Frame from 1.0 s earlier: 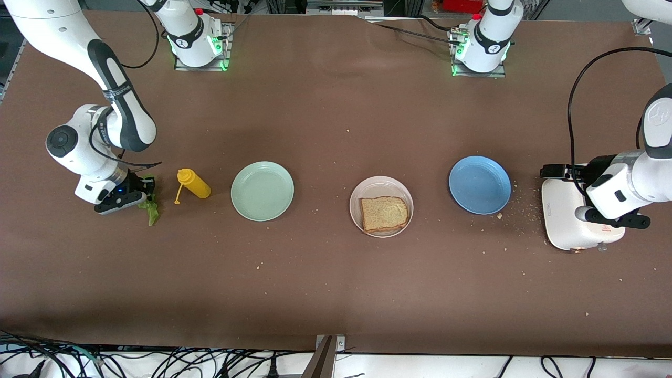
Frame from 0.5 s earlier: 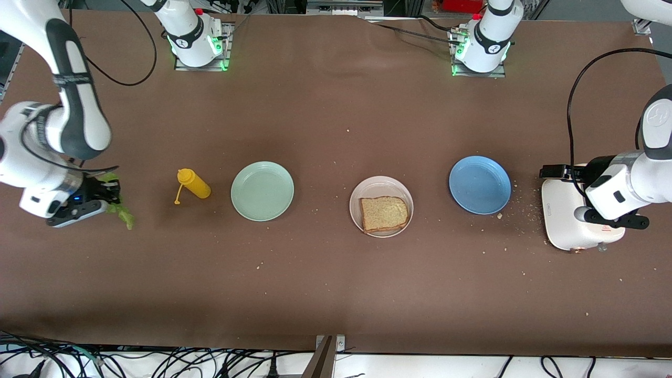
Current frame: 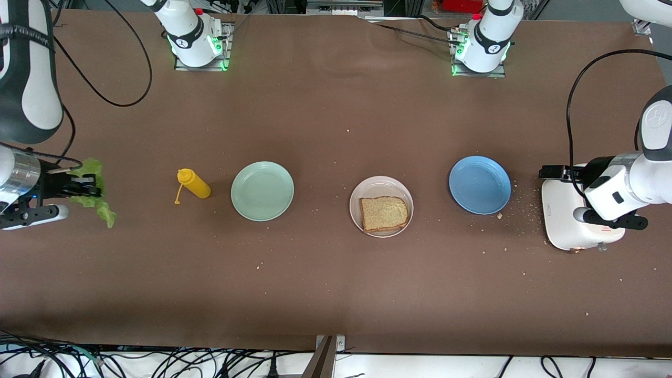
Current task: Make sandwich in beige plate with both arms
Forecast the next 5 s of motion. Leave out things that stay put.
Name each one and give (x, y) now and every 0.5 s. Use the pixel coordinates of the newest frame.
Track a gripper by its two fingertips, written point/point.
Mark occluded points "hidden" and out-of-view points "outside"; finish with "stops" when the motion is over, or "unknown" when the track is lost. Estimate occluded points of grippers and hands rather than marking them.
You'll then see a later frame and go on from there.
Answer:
green lettuce leaf: (93, 191) (178, 203) (271, 216) (348, 212) (372, 208) (383, 208) stops
bread slice: hidden hidden hidden hidden (612, 190) (612, 190) (612, 190) (612, 190) (599, 190) (555, 188) (510, 187)
robot's left gripper: (541, 173)/(576, 178) (541, 173)/(576, 178) (542, 174)/(577, 178) (561, 170)/(596, 175) (587, 157)/(620, 165) (612, 161)/(645, 168) (613, 171)/(645, 174) (606, 178)/(636, 180) (612, 184)/(619, 185) (640, 177)/(643, 177) (572, 172)/(574, 173)
robot's right gripper: (97, 194)/(99, 193) (167, 204)/(170, 204) (271, 226)/(273, 227) (348, 223)/(349, 224) (375, 208)/(377, 209) (384, 211)/(386, 211) (384, 208)/(386, 208) (374, 207)/(389, 212) (359, 213)/(380, 222) (308, 209)/(333, 219) (177, 205)/(209, 210)

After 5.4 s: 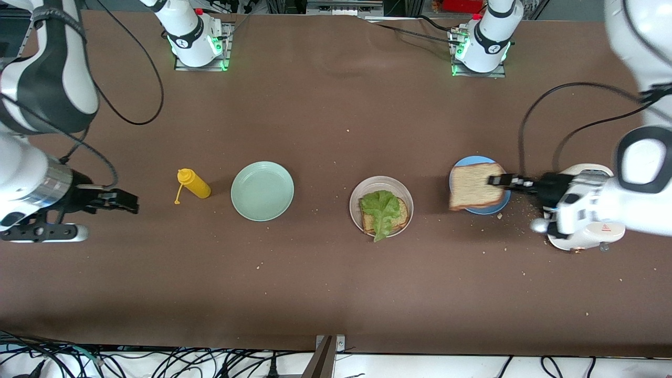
bread slice: (476, 186) (400, 193) (387, 196) (380, 200) stops
robot's left gripper: (483, 179)/(484, 180) (410, 189)/(411, 189) (399, 192)/(399, 192) (388, 196)/(388, 197) (389, 196)/(392, 198) (408, 201)/(420, 208) (465, 199)/(488, 207) (526, 178)/(558, 185) (550, 152)/(587, 158) (573, 118)/(615, 123) (566, 107)/(610, 108)
robot's right gripper: (95, 210)/(133, 210) (76, 200)/(116, 198) (71, 199)/(112, 196) (66, 204)/(108, 201) (58, 194)/(99, 193) (37, 175)/(80, 177) (24, 173)/(67, 177) (25, 175)/(68, 178) (25, 177)/(68, 181) (34, 177)/(74, 182) (54, 172)/(92, 179)

